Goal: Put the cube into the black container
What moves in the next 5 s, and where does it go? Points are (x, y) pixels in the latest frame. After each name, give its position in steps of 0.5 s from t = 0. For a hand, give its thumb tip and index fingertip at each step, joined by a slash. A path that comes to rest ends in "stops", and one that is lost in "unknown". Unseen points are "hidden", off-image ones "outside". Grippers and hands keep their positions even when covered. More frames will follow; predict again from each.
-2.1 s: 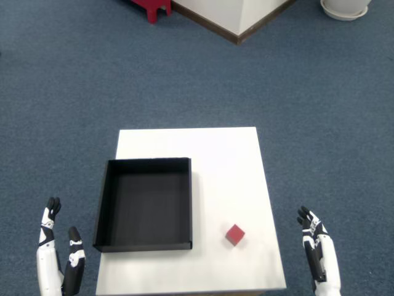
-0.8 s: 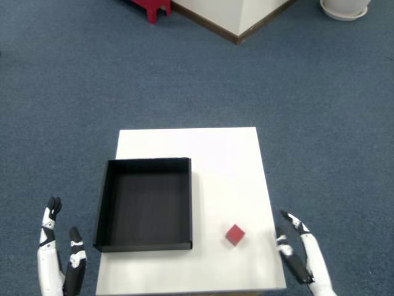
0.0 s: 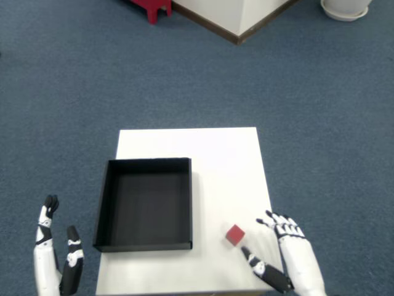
hand on the left: (71, 227)/(55, 197) (71, 225)/(56, 194) (72, 226)/(58, 196) (73, 232)/(59, 202) (71, 235)/(58, 205) (71, 234)/(58, 204) (71, 233)/(57, 202) (71, 235)/(57, 202) (72, 237)/(58, 203) stops
hand on the right: (243, 249)/(258, 220) (229, 263)/(245, 226) (228, 265)/(243, 229) (230, 263)/(245, 228) (230, 259)/(246, 225) (228, 257)/(245, 223) (227, 257)/(244, 224) (229, 261)/(246, 229) (230, 263)/(247, 233) (230, 256)/(247, 229) (228, 253)/(247, 228)

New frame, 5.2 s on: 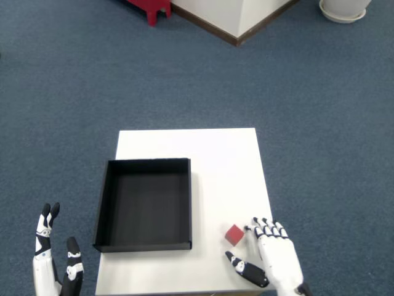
red cube: (235, 235) (231, 236) (226, 240) (226, 240) (226, 240) (225, 241) stops
hand on the left: (71, 238)/(57, 204) (71, 236)/(58, 202) (71, 236)/(57, 202) (71, 238)/(57, 203) (72, 238)/(57, 204) (74, 238)/(60, 203) (77, 238)/(63, 203) stops
hand on the right: (227, 253)/(246, 228) (218, 259)/(242, 232) (214, 262)/(235, 234) (214, 260)/(233, 233) (214, 257)/(232, 234) (222, 255)/(235, 244) (231, 255)/(238, 254) (228, 255)/(237, 244) (225, 255)/(236, 234) (221, 258)/(235, 232) (216, 257)/(232, 230)

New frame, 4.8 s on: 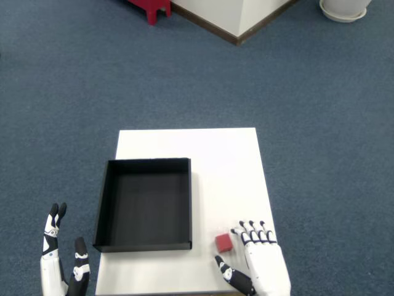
red cube: (223, 243) (223, 243) (223, 244) (222, 245) hidden hidden hidden hidden hidden (268, 270) (268, 270)
hand on the right: (217, 257)/(233, 231) (213, 257)/(230, 229) (209, 258)/(227, 230) (209, 257)/(226, 231) (216, 256)/(229, 241) (228, 256)/(236, 256) (232, 256)/(239, 257) (227, 257)/(239, 242) (222, 258)/(238, 228) (235, 261)/(252, 232) (244, 264)/(265, 237)

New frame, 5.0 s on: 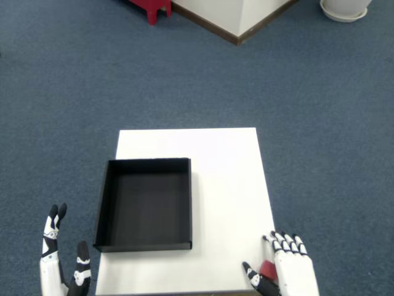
hand on the left: (83, 242)/(64, 205) (84, 242)/(67, 205) (85, 242)/(69, 205) (86, 243)/(69, 206) (86, 242)/(70, 204) (86, 242)/(70, 203) (88, 242)/(70, 202) (91, 242)/(73, 203) (91, 242)/(73, 202) (92, 239)/(74, 200) (91, 239)/(74, 200)
hand on the right: (244, 264)/(265, 237) (246, 267)/(267, 241) (248, 272)/(270, 245) (250, 277)/(273, 250) (254, 280)/(277, 253) (256, 281)/(278, 254) (258, 282)/(279, 255) (261, 285)/(282, 260) (265, 288)/(285, 267) stops

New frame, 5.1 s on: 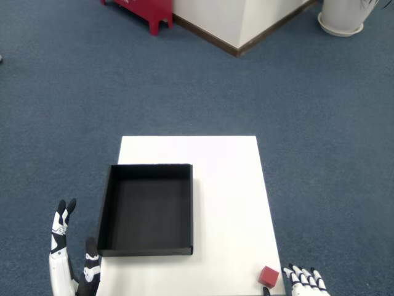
hand on the left: (91, 239)/(74, 200) (92, 241)/(76, 203) (94, 242)/(77, 203) (94, 242)/(76, 203) (91, 243)/(74, 203) (89, 244)/(72, 204) (85, 241)/(68, 202) (80, 236)/(64, 199) (78, 235)/(64, 198) (78, 236)/(65, 199) (79, 237)/(67, 200)
hand on the right: (265, 288)/(284, 269) (265, 288)/(283, 269) (265, 288)/(283, 270) (266, 289)/(284, 271) (269, 295)/(285, 277) (269, 295)/(286, 281) (267, 295)/(281, 280) (263, 295)/(276, 274) (263, 295)/(276, 269) (264, 295)/(278, 266) (264, 295)/(279, 263)

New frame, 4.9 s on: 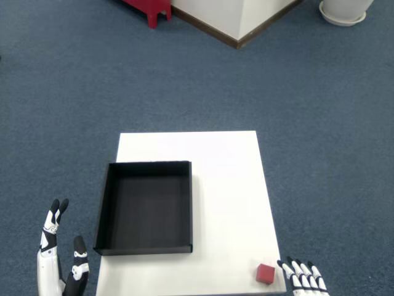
red cube: (265, 274) (265, 274) (265, 274) (265, 275) (264, 277) (263, 278) (262, 279) (262, 276) (250, 255) (222, 220) (211, 210)
hand on the left: (78, 237)/(66, 200) (82, 236)/(70, 199) (86, 236)/(73, 199) (88, 237)/(73, 200) (91, 236)/(76, 198) (92, 235)/(76, 198) (92, 236)/(77, 198) (91, 237)/(77, 201) (82, 236)/(69, 198) (70, 224)/(56, 188) (79, 228)/(66, 193)
hand on the right: (265, 295)/(280, 263) (262, 295)/(275, 263) (260, 295)/(272, 263) (259, 295)/(270, 264) (259, 295)/(270, 266) (259, 290)/(272, 272) (259, 289)/(272, 274) (259, 286)/(272, 272) (246, 265)/(258, 249) (218, 230)/(229, 212) (206, 222)/(216, 197)

